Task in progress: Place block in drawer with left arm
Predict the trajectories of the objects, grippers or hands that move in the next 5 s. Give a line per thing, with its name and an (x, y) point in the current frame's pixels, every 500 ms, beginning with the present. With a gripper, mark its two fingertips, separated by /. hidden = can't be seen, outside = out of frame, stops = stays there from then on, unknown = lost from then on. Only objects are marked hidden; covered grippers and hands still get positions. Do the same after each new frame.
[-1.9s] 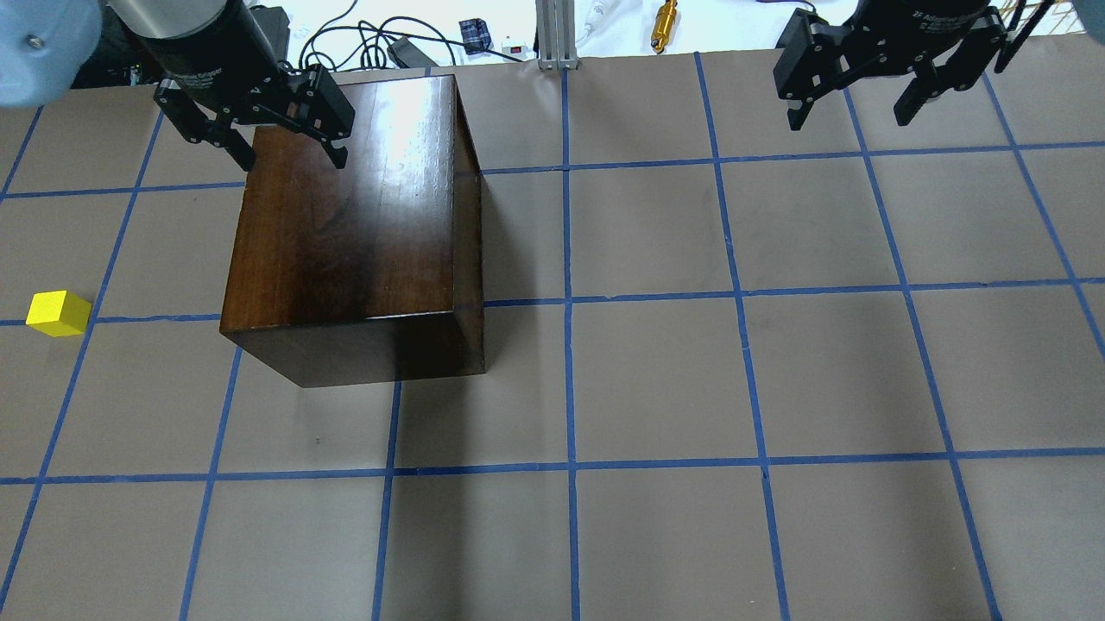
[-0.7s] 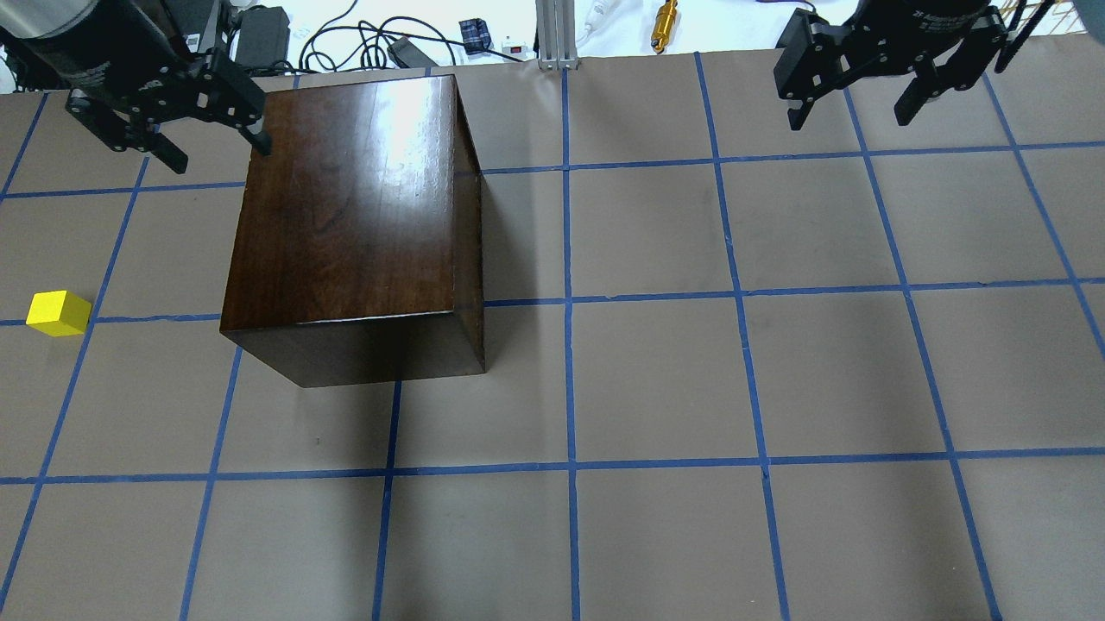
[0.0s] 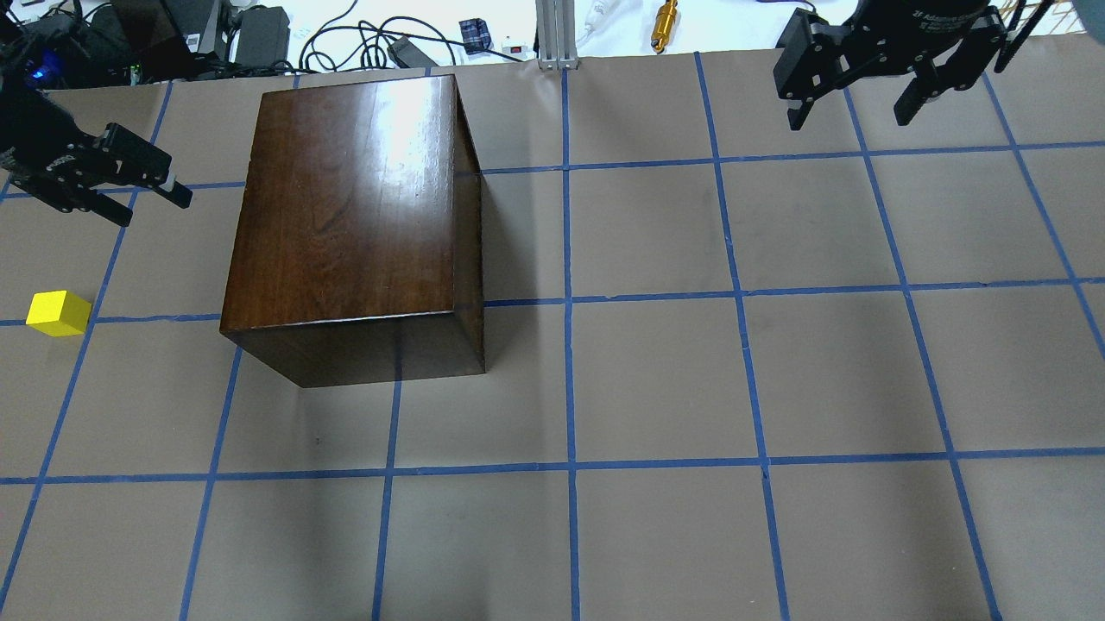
robot's left gripper: (132, 219)/(188, 202) (147, 244)/(199, 230) (169, 257)/(220, 240) (182, 252)/(232, 238) (198, 248)/(247, 237) (202, 249)/(250, 239) (204, 253)/(252, 242) (204, 256)/(251, 245) (207, 258)/(253, 247) (205, 257)/(252, 246) (194, 254)/(242, 245)

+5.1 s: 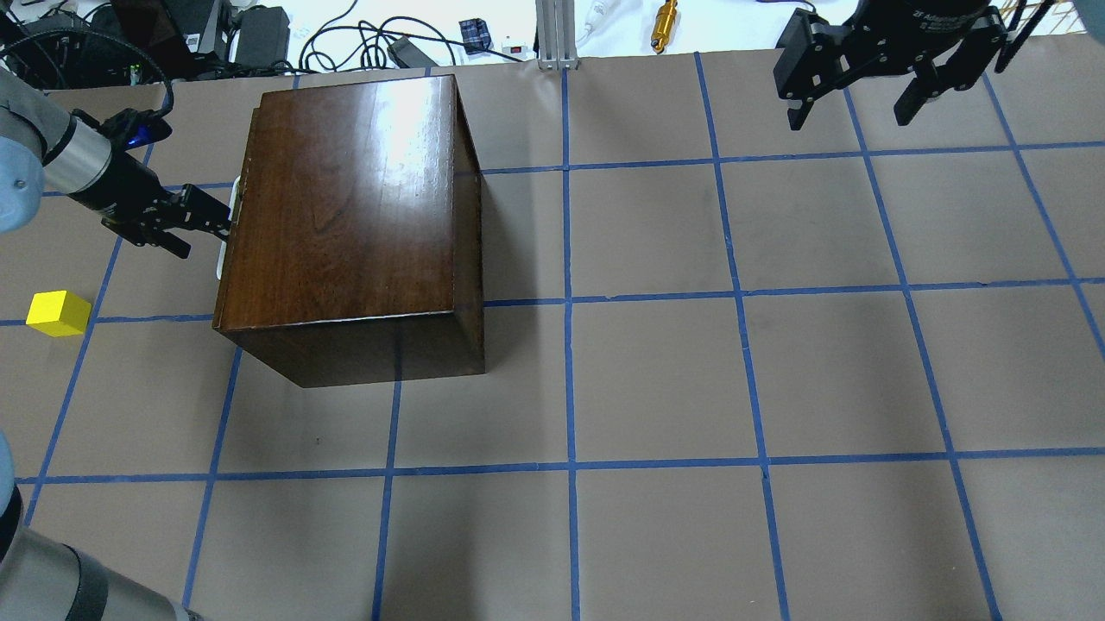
wooden drawer: (314, 231) (303, 233) (292, 234) (282, 235) (271, 236) (258, 237) (246, 238) (233, 240) stops
robot's left gripper: (192, 255)/(240, 245) (180, 258)/(230, 250) (161, 260)/(212, 250) (154, 259)/(205, 250) (139, 265)/(191, 254) (130, 263)/(182, 254) (111, 270)/(165, 261) (95, 272)/(149, 263) (93, 272)/(147, 263) (73, 262)/(128, 252) (32, 244)/(88, 239)

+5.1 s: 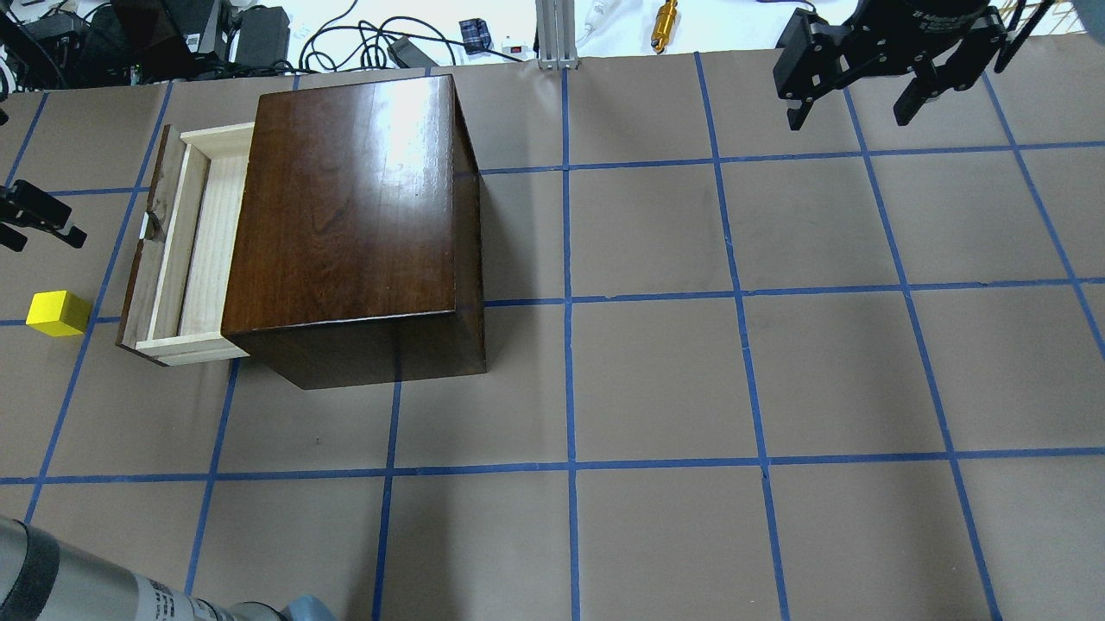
robot's left gripper: (25, 245)/(80, 242) (4, 259)/(54, 265) outside/(28, 290) (7, 253)/(8, 302) (34, 266)/(23, 319) (49, 279)/(34, 333) (53, 286)/(39, 340) (64, 294)/(50, 346) (68, 295)/(56, 345) (70, 304)/(62, 340) (69, 307)/(61, 337)

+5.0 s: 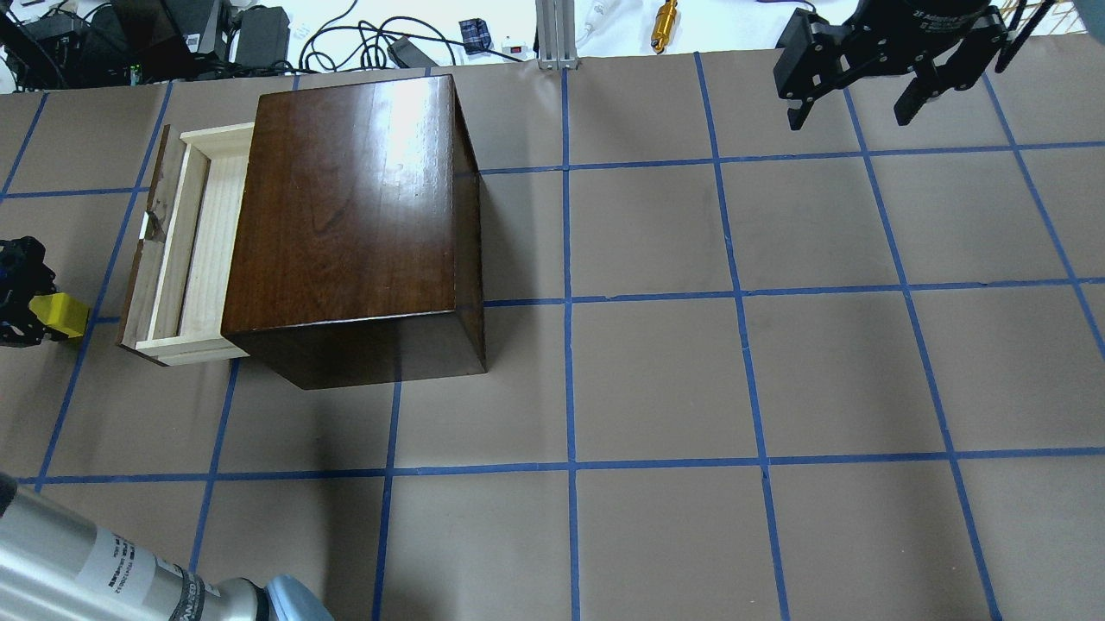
yellow block: (59, 314) (44, 301) (20, 258) (57, 212) (112, 188) (177, 198) (192, 211) (197, 218) (204, 226) stops
robot's left gripper: (69, 307)/(62, 337) (51, 294)/(44, 325) (26, 247)/(18, 280) (53, 189)/(44, 225) (150, 182)/(141, 216) (197, 199)/(188, 233) (204, 207)/(196, 241) (211, 216)/(203, 249) (216, 217)/(208, 255) (203, 193)/(194, 251) (184, 153)/(192, 211)

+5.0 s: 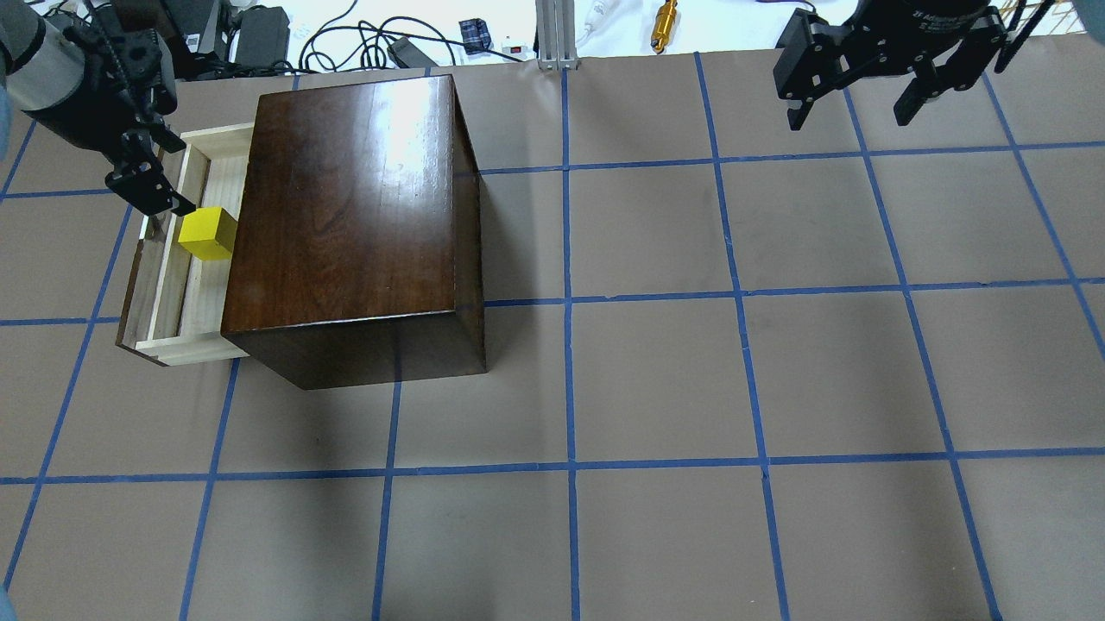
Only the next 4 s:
robot's left gripper: (183, 154)/(191, 212) (228, 153)/(258, 204) (249, 163)/(297, 204) (264, 175)/(336, 198) (266, 176)/(350, 181) (265, 187)/(352, 187) (258, 190)/(345, 189) stops

